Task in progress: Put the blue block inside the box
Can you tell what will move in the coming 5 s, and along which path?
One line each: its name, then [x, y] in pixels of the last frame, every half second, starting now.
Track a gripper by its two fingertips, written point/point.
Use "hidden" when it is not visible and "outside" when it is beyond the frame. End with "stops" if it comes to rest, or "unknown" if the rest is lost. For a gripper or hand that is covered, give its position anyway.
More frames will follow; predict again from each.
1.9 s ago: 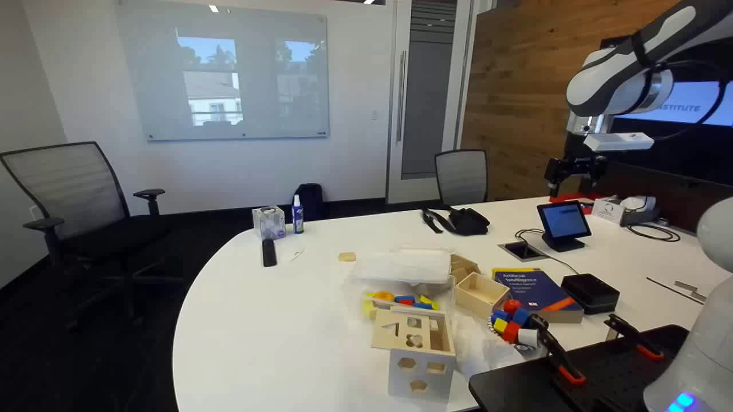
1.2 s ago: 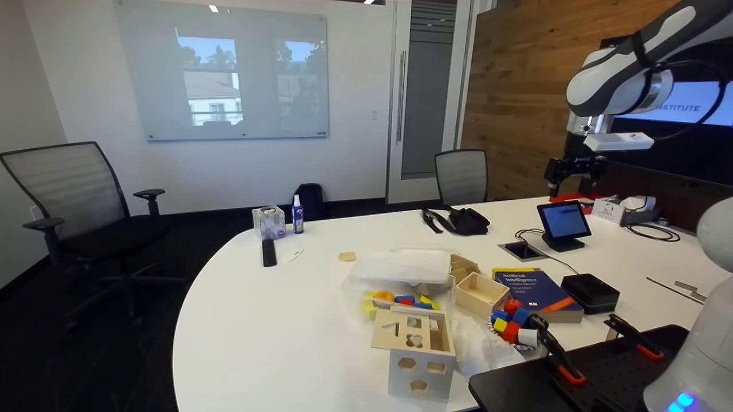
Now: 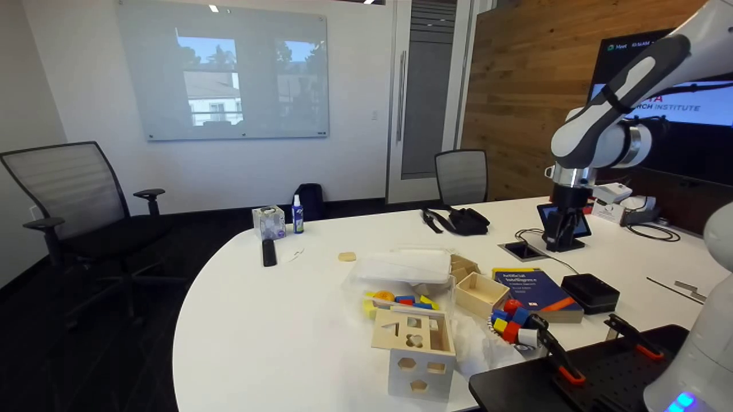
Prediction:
blue block: [520, 317] [520, 317] [520, 317] [520, 317] [520, 317] [519, 317] [518, 318] [518, 320] [518, 319] [515, 312] [509, 302]
gripper: [564, 242]/[551, 250] [559, 267]/[549, 278] [541, 283]/[535, 294] [532, 294]/[527, 304] [530, 303]/[526, 313] [527, 307]/[524, 318] [523, 310]/[521, 321] [523, 312]/[520, 321] [523, 318]/[522, 322] [525, 310]/[523, 314] [519, 296]/[518, 300]

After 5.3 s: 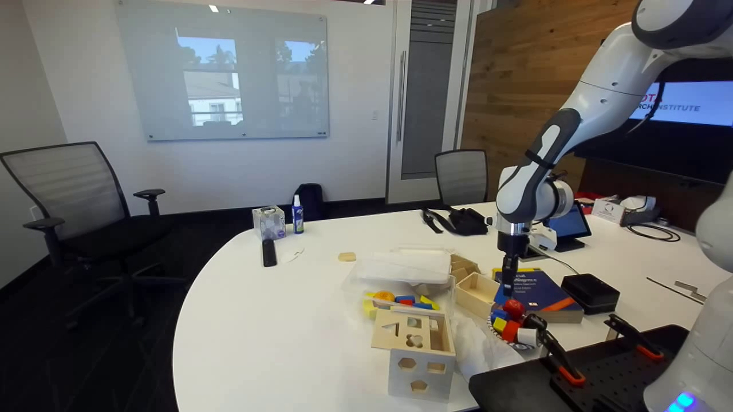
blue block: [503, 295] [482, 294] [460, 293] [439, 295] [430, 304] [427, 317] [417, 317] [415, 317] [417, 327] [420, 337] [425, 349]
gripper: [508, 290]/[507, 294] [484, 286]/[484, 291] [464, 287]/[466, 293] [442, 291]/[445, 298] [435, 295]/[436, 302] [431, 309]/[432, 317] [422, 308]/[422, 316] [418, 307]/[418, 315] [418, 307]/[418, 315] [423, 316]/[424, 325] [426, 318]/[427, 334]

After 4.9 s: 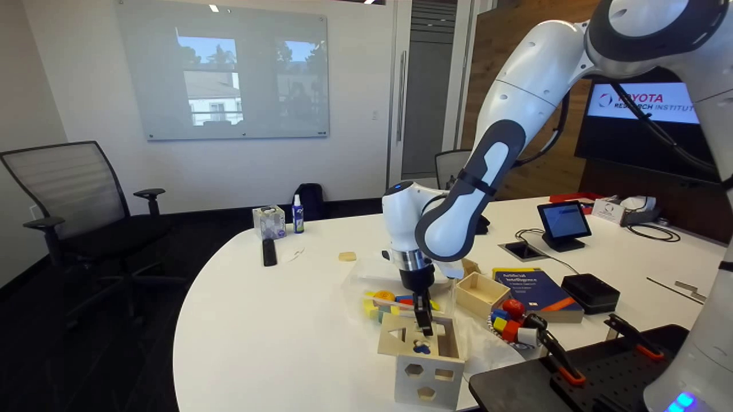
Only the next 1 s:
blue block: [423, 346] [438, 366] [438, 366]
gripper: [426, 319]/[427, 333] [423, 308]/[423, 332] [424, 287]/[423, 309]

